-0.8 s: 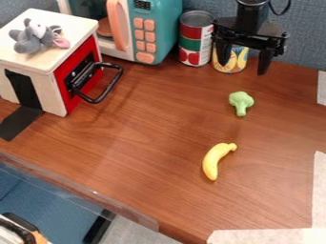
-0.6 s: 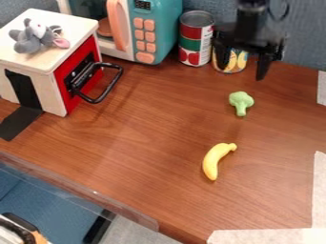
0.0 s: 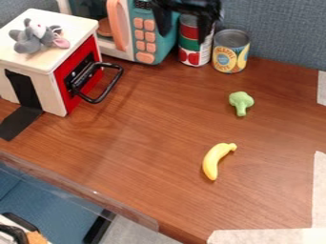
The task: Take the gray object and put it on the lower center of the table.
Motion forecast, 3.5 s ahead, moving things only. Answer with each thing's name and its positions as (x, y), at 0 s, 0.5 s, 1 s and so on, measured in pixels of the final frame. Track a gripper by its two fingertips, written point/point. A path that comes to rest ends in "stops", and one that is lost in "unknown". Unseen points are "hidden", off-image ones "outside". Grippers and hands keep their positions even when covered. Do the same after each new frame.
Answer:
gray plush mouse: (37, 37) (37, 37) (37, 37) (35, 34) (40, 35) (71, 33) (108, 72) (130, 117)
black robot gripper: (164, 36)/(201, 43) (95, 6)/(132, 12) (41, 9)/(76, 15) (17, 29)/(48, 36) (25, 37)/(49, 44) (56, 34)/(77, 42) (94, 75)/(115, 82) (116, 121)/(136, 128)

